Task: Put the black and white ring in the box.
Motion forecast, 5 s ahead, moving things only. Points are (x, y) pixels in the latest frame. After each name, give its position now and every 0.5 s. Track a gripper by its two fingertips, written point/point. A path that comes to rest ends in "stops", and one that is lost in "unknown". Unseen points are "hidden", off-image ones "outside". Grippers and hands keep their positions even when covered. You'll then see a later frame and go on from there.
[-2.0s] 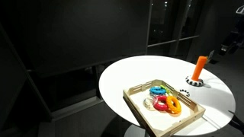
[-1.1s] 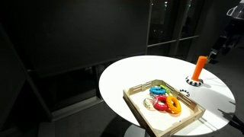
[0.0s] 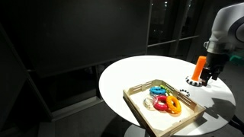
gripper: (214, 80)/(204, 86) (206, 83)/(196, 89) (199, 83)/(188, 89) (198, 84)/(188, 90) (193, 85)/(183, 91) (191, 87)/(181, 92) (191, 88)/(181, 93) (191, 90)/(181, 95) (190, 91)/(182, 95) (189, 91)/(183, 94) (189, 85)/(181, 88)

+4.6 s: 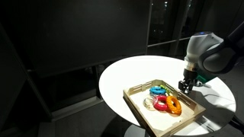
small black and white striped ring: (185, 92) (181, 91) (177, 90) (175, 89) stops
gripper: (190, 90)/(183, 94) (188, 84)/(180, 87) (182, 82)/(174, 83) (180, 81)/(173, 82) (188, 78)/(178, 80) (193, 79)/(182, 82) (193, 85)/(181, 89) (190, 86)/(179, 90) (190, 85)/(178, 88) (193, 86)/(179, 87) (194, 86)/(179, 87)

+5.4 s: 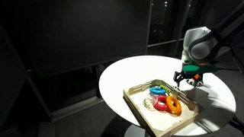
small black and white striped ring: (175, 89) (175, 89) (175, 89) (175, 89) (175, 89) (175, 89) (175, 89) (175, 89) (176, 89) (176, 88) (174, 83)
gripper: (194, 87)/(179, 87) (194, 87)/(178, 87) (191, 89)/(176, 87) (190, 90)/(174, 87) (189, 89)/(173, 86) (186, 89)/(171, 85) (185, 91)/(170, 87) (185, 91)/(170, 87) (181, 91)/(171, 88) (181, 90)/(171, 87) (179, 85)/(169, 82)

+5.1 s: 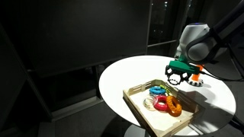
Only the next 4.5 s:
small black and white striped ring: (173, 82) (169, 80) (166, 87) (166, 88) stops
gripper: (178, 84)/(168, 81) (173, 83)/(164, 79) (174, 86)/(163, 82) (181, 89)/(165, 86) (192, 88)/(175, 88) (205, 80)/(188, 82) (212, 67)/(195, 70) (221, 54)/(203, 56) (225, 43)/(211, 46) (227, 41)/(213, 43)

